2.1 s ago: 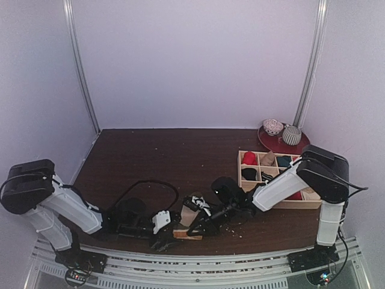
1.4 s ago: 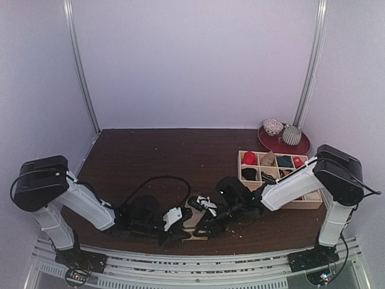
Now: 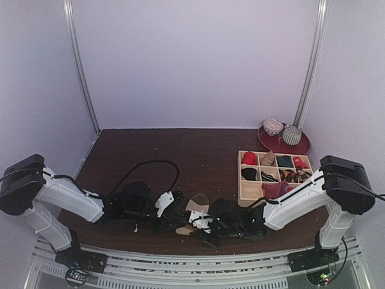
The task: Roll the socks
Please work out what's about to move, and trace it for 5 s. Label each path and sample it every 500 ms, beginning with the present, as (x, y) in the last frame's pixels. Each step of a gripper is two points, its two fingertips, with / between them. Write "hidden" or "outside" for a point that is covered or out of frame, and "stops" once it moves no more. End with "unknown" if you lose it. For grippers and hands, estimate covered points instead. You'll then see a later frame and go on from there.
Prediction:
tan sock: (194, 216) (192, 219) (190, 222) (193, 222) (198, 221) (197, 218) (198, 219) (192, 223) (188, 226) (187, 227) (193, 225)
left gripper: (183, 226)/(183, 221) (180, 234)/(181, 223) (176, 242)/(179, 225) (183, 239)/(184, 227) (193, 233)/(192, 231) (188, 231)/(188, 229) (189, 232)/(188, 230) (180, 231)/(179, 229) (180, 238)/(179, 227) (184, 243)/(183, 229) (192, 235)/(191, 232)
right gripper: (192, 234)/(191, 231) (192, 236)/(190, 232) (191, 237)/(189, 234) (193, 237)/(191, 234) (201, 232)/(199, 229) (207, 253)/(203, 243) (201, 256)/(199, 246) (189, 241)/(190, 233) (186, 237)/(186, 231) (187, 237)/(186, 232) (195, 237)/(194, 233)

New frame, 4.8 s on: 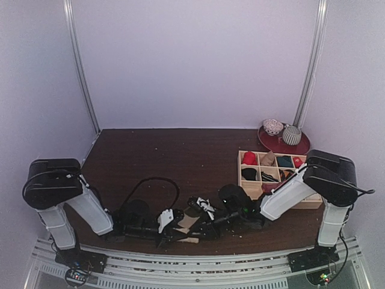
tan sock: (189, 226) (195, 223) (195, 222) (194, 222) (191, 223) (187, 224) (188, 224) (190, 224) (197, 228) (197, 230) (195, 231)
left gripper: (188, 237)/(187, 234) (194, 233)/(193, 230) (193, 231)/(193, 228) (188, 235)/(187, 230) (182, 240)/(179, 230) (183, 241)/(181, 224) (186, 239)/(183, 223) (189, 233)/(188, 229) (196, 234)/(195, 231) (195, 236)/(194, 231) (187, 242)/(185, 227)
right gripper: (188, 237)/(188, 233) (202, 244)/(200, 237) (206, 250)/(203, 239) (200, 242)/(201, 232) (195, 234)/(198, 225) (191, 236)/(190, 232) (191, 236)/(189, 233) (193, 236)/(191, 233) (204, 237)/(202, 233) (206, 248)/(204, 237) (196, 239)/(200, 228)

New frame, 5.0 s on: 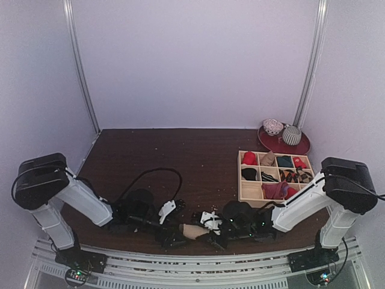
tan sock: (195, 231) (193, 230) (192, 229) (194, 230) (201, 228) (203, 228) (202, 228) (195, 225) (188, 222) (191, 221) (197, 221)
left gripper: (187, 242)/(185, 227) (187, 242)/(184, 225) (188, 240)/(184, 224) (192, 233)/(191, 231) (199, 231)/(198, 228) (200, 231)/(199, 228) (199, 231)/(199, 228) (193, 232)/(192, 223) (187, 233)/(185, 218) (192, 226)/(192, 223) (197, 226)/(197, 223)
right gripper: (196, 239)/(200, 228) (195, 238)/(197, 230) (193, 237)/(194, 233) (195, 237)/(194, 233) (202, 228)/(201, 225) (216, 242)/(212, 230) (211, 239)/(208, 228) (199, 232)/(201, 223) (192, 229)/(196, 220) (196, 229)/(200, 219) (204, 227)/(208, 220)

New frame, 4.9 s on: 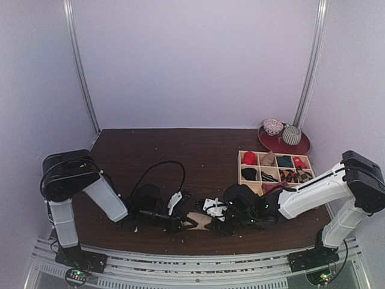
tan sock: (197, 221) (195, 220) (191, 219) (186, 219) stops
left gripper: (197, 226)/(197, 223) (195, 226)/(196, 223) (192, 231)/(189, 219) (182, 237)/(176, 215) (174, 237)/(168, 213) (180, 225)/(173, 209) (184, 222)/(182, 216) (187, 220)/(187, 217) stops
right gripper: (205, 227)/(209, 220) (199, 227)/(202, 222) (194, 227)/(194, 222) (191, 226)/(190, 223) (189, 227)/(188, 224) (190, 227)/(188, 224) (190, 227)/(188, 224) (194, 228)/(195, 222) (198, 228)/(196, 223) (199, 226)/(193, 224) (194, 225)/(190, 223)

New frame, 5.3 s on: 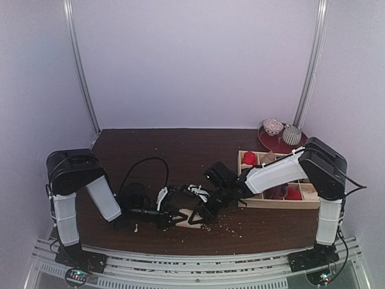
tan sock: (188, 219) (190, 214) (217, 182) (248, 169) (250, 183) (250, 188) stops
left gripper: (187, 219)/(187, 217) (185, 220)/(183, 217) (170, 206)/(169, 204) (169, 196)/(168, 194) (171, 198)/(170, 195) (171, 199)/(170, 197) (170, 200)/(169, 197) (170, 201)/(168, 198) (169, 201)/(168, 199) (167, 199)/(165, 196) (163, 193)/(161, 191)
right gripper: (191, 224)/(188, 222) (192, 219)/(190, 217) (219, 188)/(217, 185) (249, 176)/(247, 173) (252, 190)/(249, 186) (252, 195)/(249, 191) (251, 197)/(248, 192) (250, 199)/(246, 194) (251, 189)/(245, 183) stops

